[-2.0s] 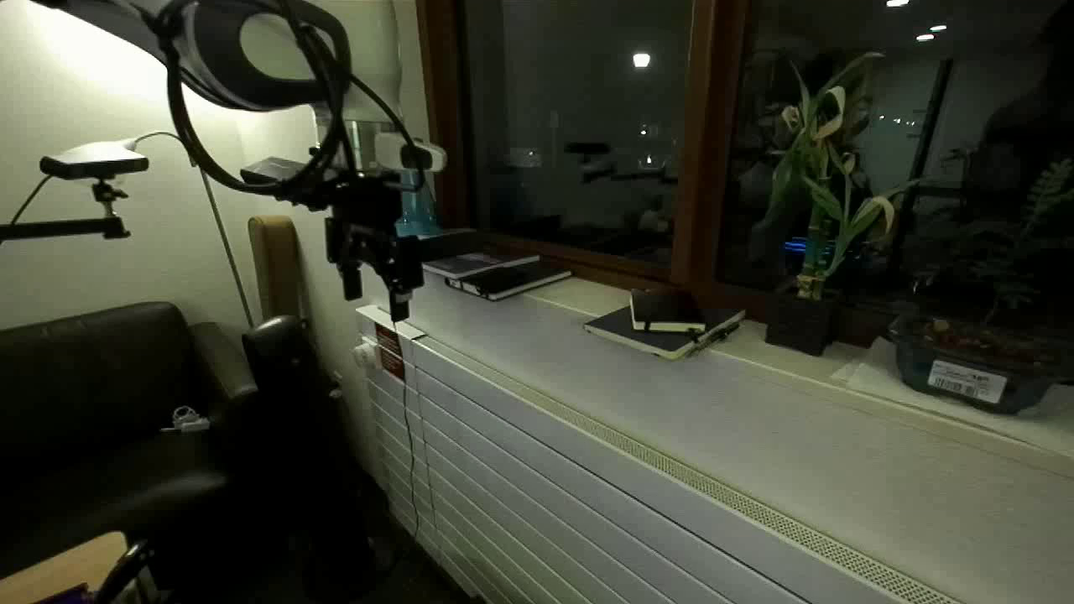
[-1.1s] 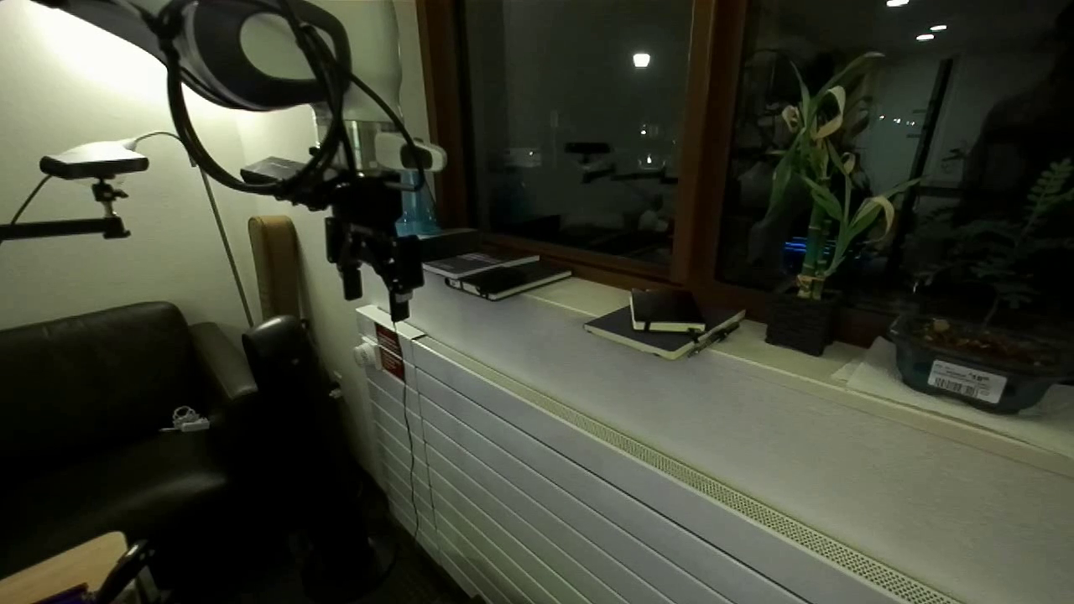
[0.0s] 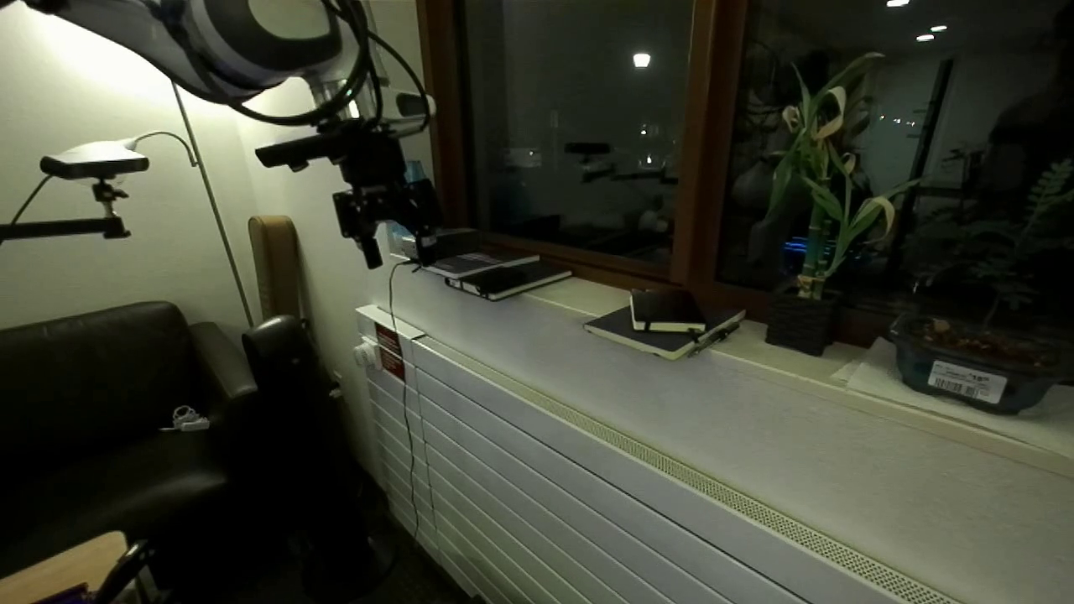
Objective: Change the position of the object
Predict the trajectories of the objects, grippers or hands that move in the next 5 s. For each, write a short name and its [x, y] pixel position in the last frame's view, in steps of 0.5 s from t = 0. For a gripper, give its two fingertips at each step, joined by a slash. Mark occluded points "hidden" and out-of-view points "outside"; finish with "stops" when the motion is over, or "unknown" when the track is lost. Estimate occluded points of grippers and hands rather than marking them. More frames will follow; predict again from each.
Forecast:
gripper: [428, 267]/[380, 269] [437, 257]/[389, 278] [449, 260]/[408, 294] [428, 266]/[395, 306] [434, 245]/[409, 290] [436, 234]/[421, 280] [438, 239]/[428, 284] [450, 238]/[444, 281] [456, 235]/[453, 278] [459, 236]/[460, 275] [465, 247]/[465, 266]

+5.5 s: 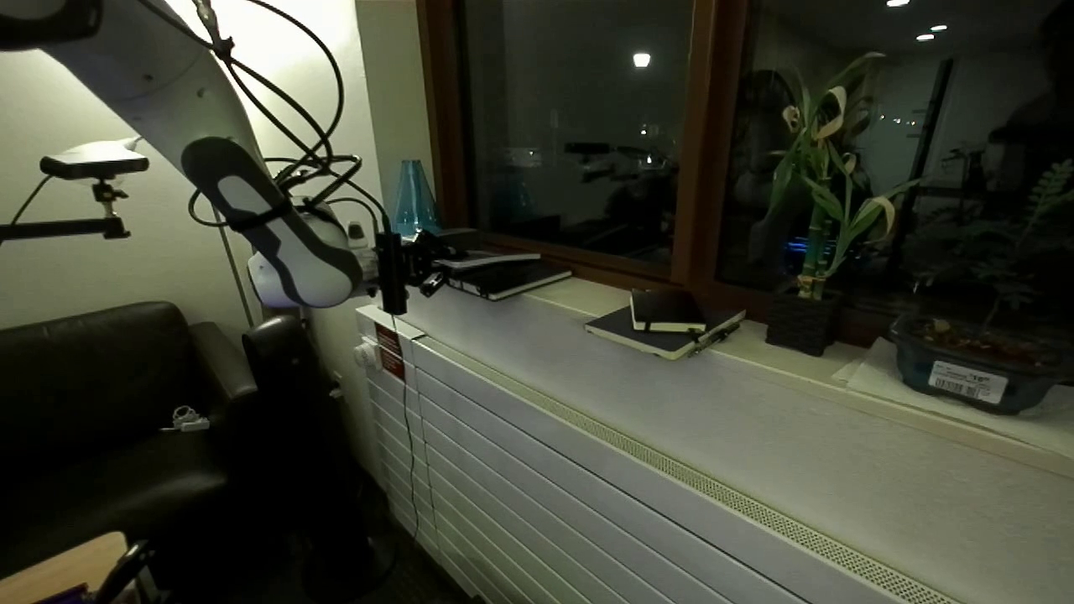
thin dark purple booklet: [480, 258] [480, 253] [478, 229] [493, 208] [515, 204] [528, 198] [540, 198] [536, 183] [542, 165] [560, 159] [584, 146]
gripper: [466, 254]/[466, 259] [465, 249]/[465, 254] [462, 217]/[462, 222] [476, 195]/[476, 200] [496, 192]/[496, 198] [507, 187]/[507, 194] [523, 192]/[522, 198] [513, 171]/[512, 177] [522, 155]/[521, 162] [540, 145]/[539, 152] [568, 132]/[566, 139]

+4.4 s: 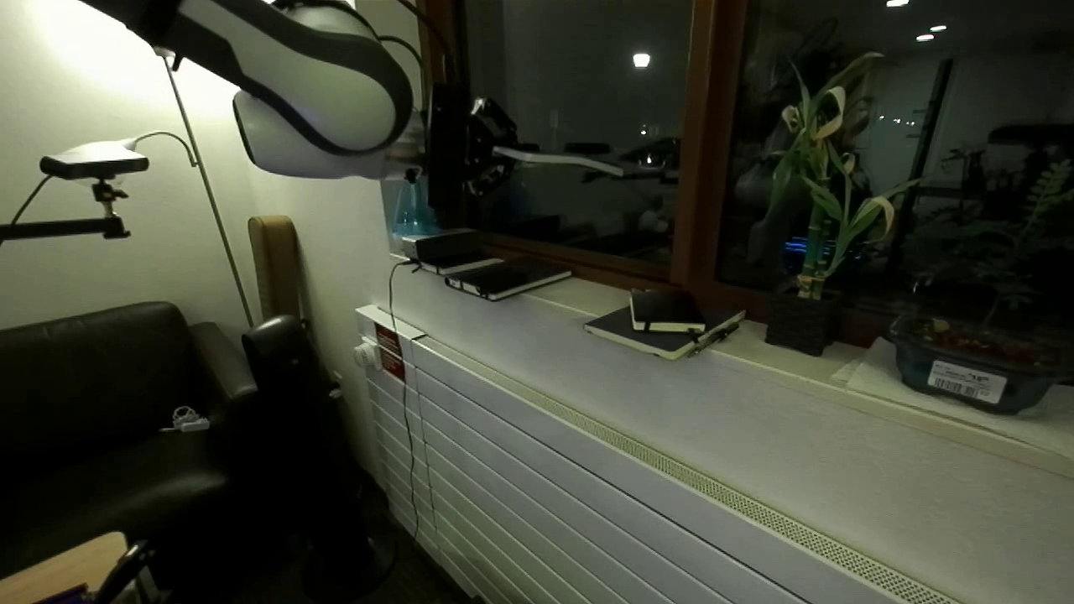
thin dark purple booklet: [555, 161] [579, 148] [587, 151] [569, 160] [573, 173] [573, 180] [577, 184] [581, 188] [582, 194] [586, 205] [589, 218]
gripper: [535, 148]/[534, 155] [562, 132]/[561, 139] [569, 140]/[568, 147] [548, 151]/[548, 158] [553, 163]/[552, 170] [555, 172]/[554, 179] [554, 178]/[553, 185] [564, 180]/[564, 187] [570, 183]/[570, 190] [569, 198]/[569, 205] [576, 211]/[575, 218]

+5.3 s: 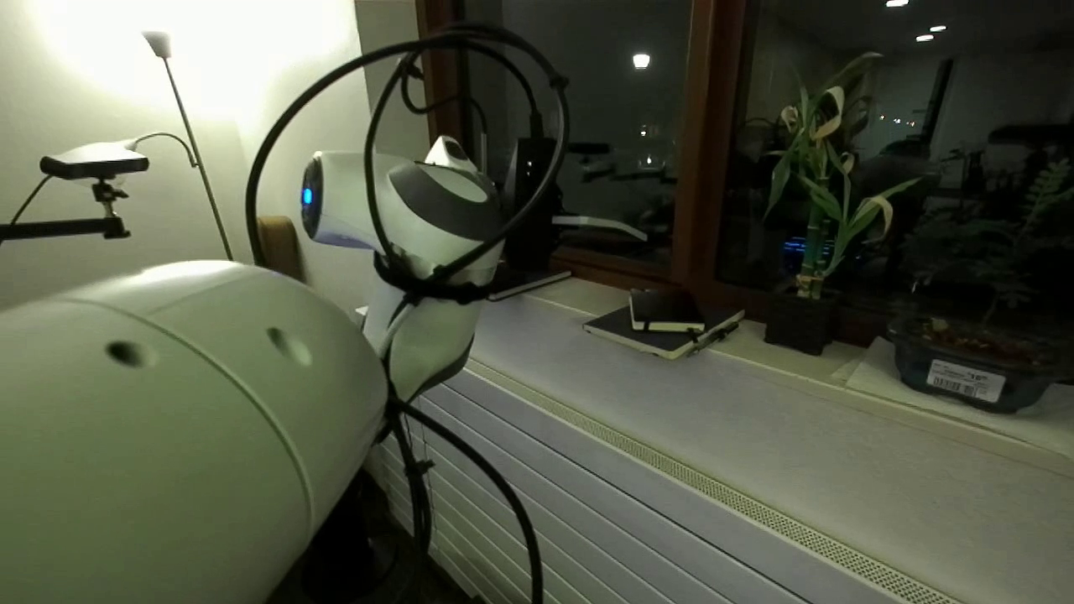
thin dark purple booklet: [589, 225] [591, 239] [591, 274] [585, 295] [584, 295] [583, 296] [582, 296] [582, 294] [586, 298] [590, 297] [592, 290]
gripper: [574, 216]/[574, 224] [574, 219]/[574, 226] [574, 289]/[572, 295] [568, 298]/[566, 304] [564, 303]/[562, 309] [560, 307]/[557, 313] [558, 303]/[555, 308] [558, 298]/[554, 303] [563, 301]/[552, 314] [578, 294]/[551, 329] [588, 262]/[561, 311]

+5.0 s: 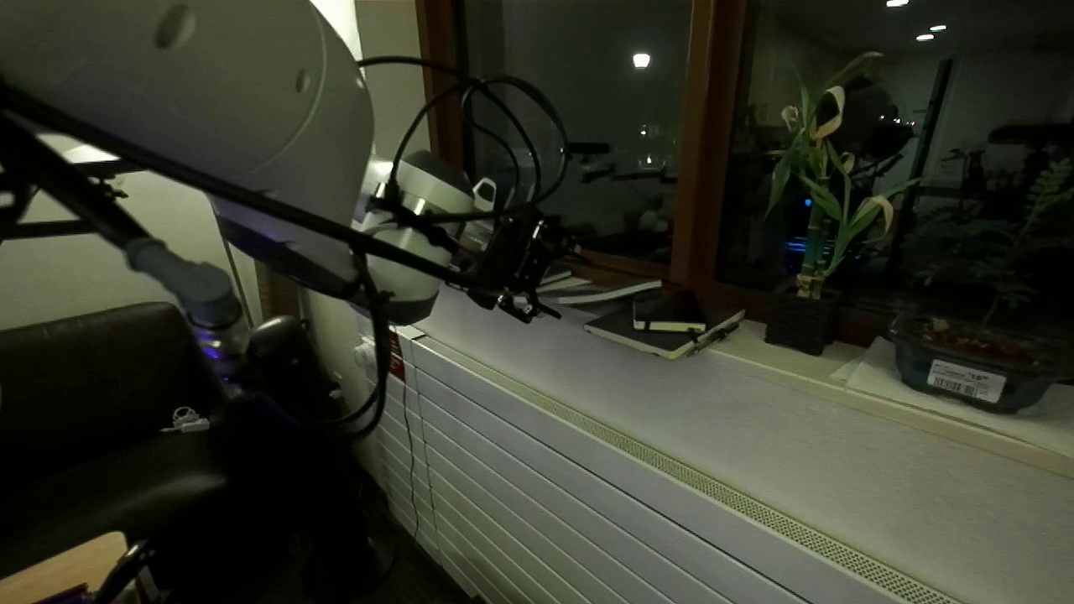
gripper: [588, 262]/[561, 311] [589, 264]/[574, 299] [579, 273]/[576, 282] [569, 276]/[568, 282] [568, 278]/[566, 284] [575, 278]/[574, 284] [588, 272]/[581, 296] [588, 269]/[570, 317] [577, 278]/[550, 327] [534, 277]/[495, 317] [482, 259]/[433, 287]

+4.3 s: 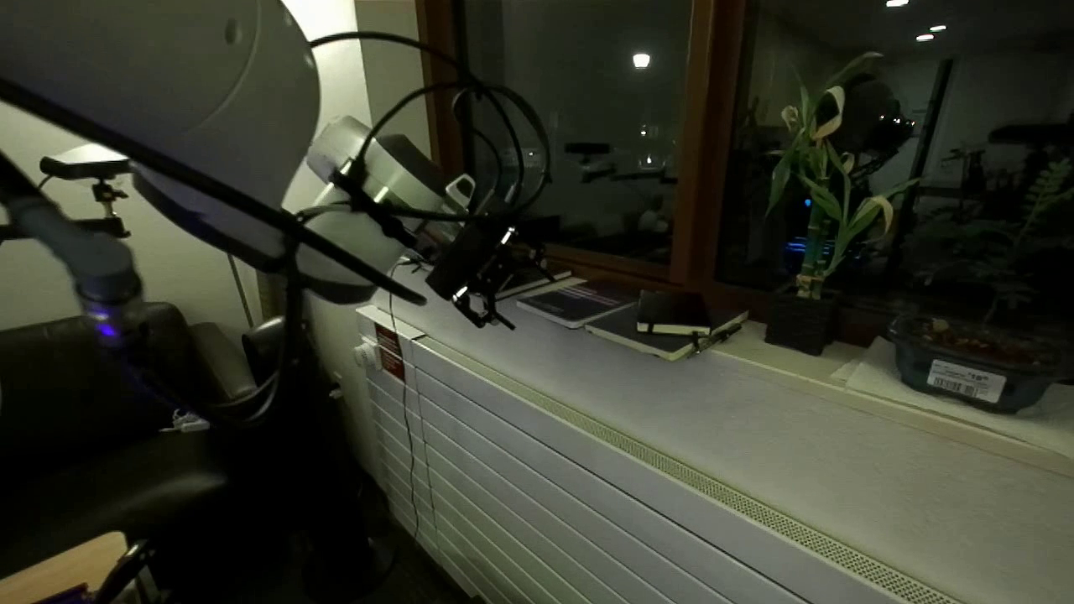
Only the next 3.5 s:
gripper: [552, 280]/[517, 324] [500, 264]/[455, 296] [437, 248]/[386, 266] [376, 230]/[328, 240] [368, 216]/[326, 221] [405, 222]/[369, 220] [427, 236]/[397, 228] [425, 237]/[396, 228]

